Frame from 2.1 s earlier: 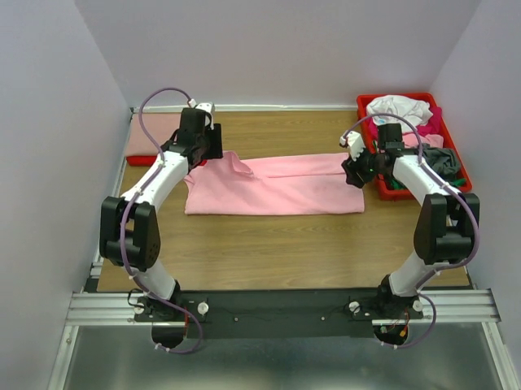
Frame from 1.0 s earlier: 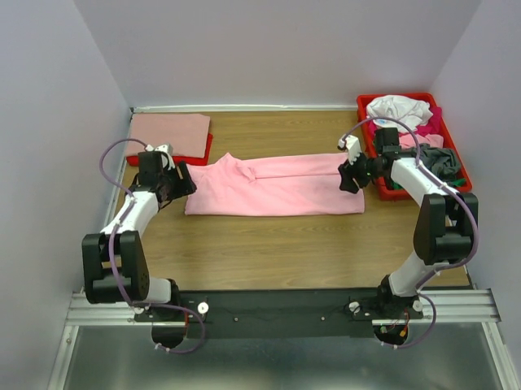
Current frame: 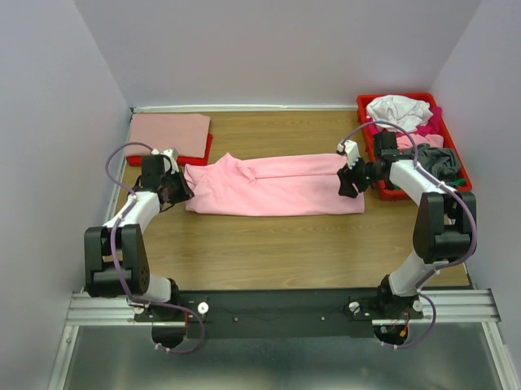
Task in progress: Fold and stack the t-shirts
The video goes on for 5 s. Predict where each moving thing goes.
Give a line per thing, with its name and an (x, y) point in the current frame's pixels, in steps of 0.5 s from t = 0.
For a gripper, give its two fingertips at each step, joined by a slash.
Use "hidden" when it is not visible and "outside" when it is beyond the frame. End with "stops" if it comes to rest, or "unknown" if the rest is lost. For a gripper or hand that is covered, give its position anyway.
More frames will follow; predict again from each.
robot's left gripper: (191, 194)/(193, 194) (194, 199)/(194, 199) (191, 195)/(197, 193) (185, 197)/(193, 194) (189, 198)/(189, 198) (191, 210)/(191, 210) stops
robot's right gripper: (339, 194)/(346, 183) (343, 193)/(352, 184) (345, 193)/(355, 184) (345, 194)/(355, 185) (345, 194)/(355, 185) (345, 194)/(355, 185) (345, 194)/(355, 185) (347, 194)/(357, 185) (350, 201)/(361, 193) (355, 203)/(364, 198) (358, 205)/(358, 205)

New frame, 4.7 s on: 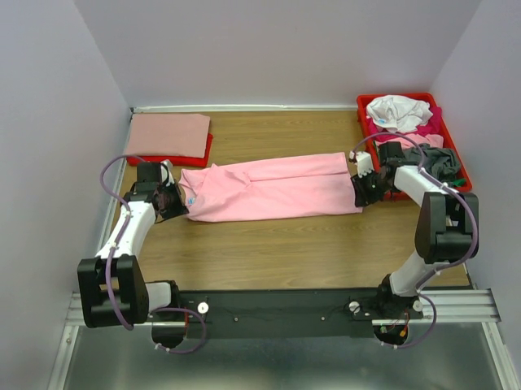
robot's left gripper: (188, 210)/(188, 210) (188, 212)/(188, 212) (188, 218)/(188, 218) (191, 226)/(191, 226) (192, 230)/(201, 227) (188, 195)/(199, 192) (209, 180)/(219, 178) (210, 179)/(217, 177) (214, 184)/(214, 184) (210, 183)/(210, 183) (206, 186)/(206, 186)
robot's right gripper: (356, 205)/(361, 202) (359, 205)/(359, 205) (364, 201)/(364, 201) (366, 199)/(366, 199) (365, 199)/(367, 197) (358, 202)/(372, 195) (356, 190)/(369, 181) (349, 188)/(361, 179) (346, 187)/(357, 178) stops

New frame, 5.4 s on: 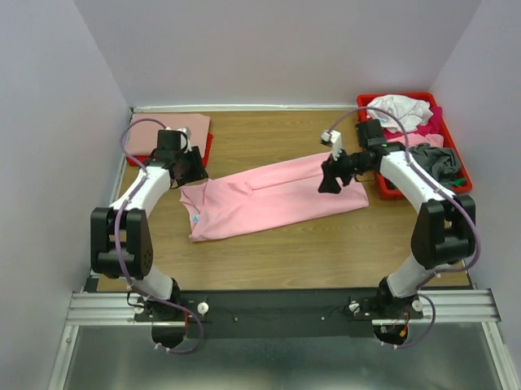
robot's left gripper: (195, 178)/(207, 175) (174, 170)/(196, 168) (175, 171)/(197, 169) (175, 171)/(197, 169) (176, 171)/(197, 169) (191, 203)/(204, 195) (196, 239)/(205, 225) (194, 240)/(200, 228) (195, 246)/(201, 236) (198, 242)/(199, 241) (191, 237)/(199, 226)
robot's right gripper: (318, 191)/(325, 179) (251, 187)/(258, 181) (243, 181)/(250, 179) (243, 187)/(245, 186) (245, 181)/(247, 181) (251, 174)/(261, 162) (285, 220)/(283, 200) (290, 228)/(289, 209) (292, 226)/(290, 207) (295, 224)/(294, 205) (308, 227)/(305, 206)

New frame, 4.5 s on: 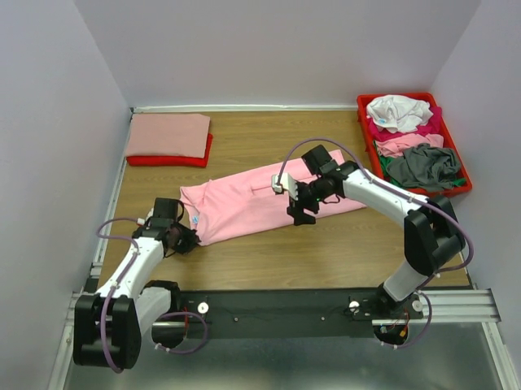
pink t-shirt: (274, 197) (274, 197) (274, 197) (274, 197) (274, 197) (274, 198) (274, 198) (274, 198) (276, 199) (287, 207) (295, 213)
robot's left gripper: (198, 242)/(199, 241) (191, 237)/(199, 226) (194, 232)/(204, 224) (193, 184)/(206, 179) (188, 178)/(203, 175) (187, 179)/(202, 177) (190, 178)/(205, 175) (189, 177)/(204, 175) (189, 176)/(203, 175) (189, 177)/(205, 175) (180, 169)/(200, 168)
robot's right gripper: (295, 224)/(294, 205) (308, 227)/(305, 206) (320, 217)/(319, 197) (337, 222)/(335, 207) (338, 219)/(338, 214) (340, 219)/(340, 219) (350, 238)/(348, 224) (335, 229)/(335, 211) (333, 213)/(333, 213) (350, 232)/(350, 232) (305, 195)/(309, 177)

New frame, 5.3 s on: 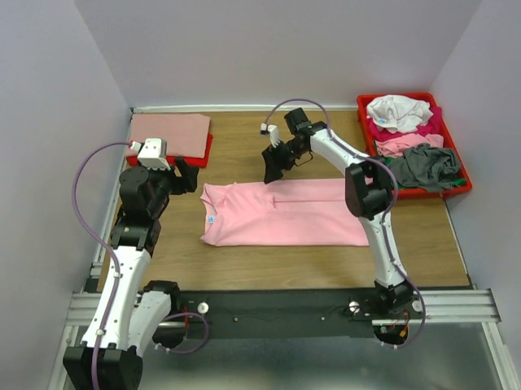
pink t-shirt: (295, 213) (295, 213) (295, 213) (302, 193) (313, 175) (313, 175) (313, 175) (302, 169) (293, 163) (291, 167) (287, 178)
robot's left gripper: (175, 165)/(197, 166) (176, 166)/(197, 167) (176, 166)/(198, 167) (177, 166)/(199, 167) (210, 179)/(224, 177) (234, 156)/(245, 150) (235, 151)/(237, 150) (227, 140)/(227, 140) (220, 128)/(227, 124) (202, 103)/(217, 101) (203, 138)/(224, 148)
robot's right gripper: (264, 183)/(272, 174) (254, 185)/(260, 180) (257, 187)/(257, 187) (287, 157)/(287, 157) (295, 136)/(308, 133) (312, 152)/(331, 136) (317, 200)/(331, 180) (329, 222)/(338, 198) (328, 241)/(335, 222) (327, 230)/(327, 230) (297, 256)/(297, 256)

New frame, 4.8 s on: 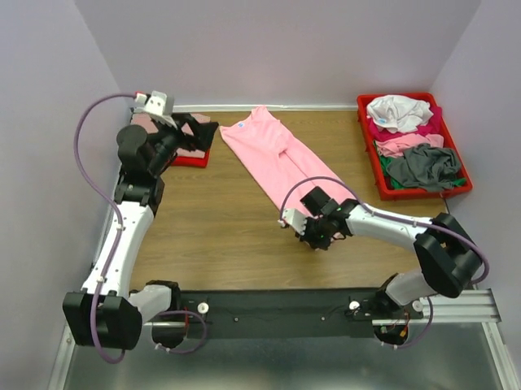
pink t-shirt: (289, 174) (284, 185) (282, 191) (282, 191) (282, 191) (282, 191) (282, 191) (282, 191) (278, 181) (275, 171) (273, 164)
robot's left gripper: (191, 114)/(216, 121) (209, 140)/(230, 158) (239, 155)/(254, 179) (301, 225)/(305, 245) (296, 241)/(295, 263) (293, 254)/(289, 274) (293, 254)/(291, 264) (291, 261)/(291, 261) (282, 241)/(282, 241) (265, 188)/(265, 188) (259, 174)/(259, 174)
robot's right gripper: (312, 246)/(312, 246) (277, 263)/(277, 261) (302, 237)/(301, 210) (338, 254)/(335, 227) (342, 255)/(332, 229) (339, 252)/(332, 231) (337, 248)/(333, 236) (334, 242)/(334, 242) (327, 227)/(327, 227) (310, 177)/(310, 177) (303, 167)/(303, 167)

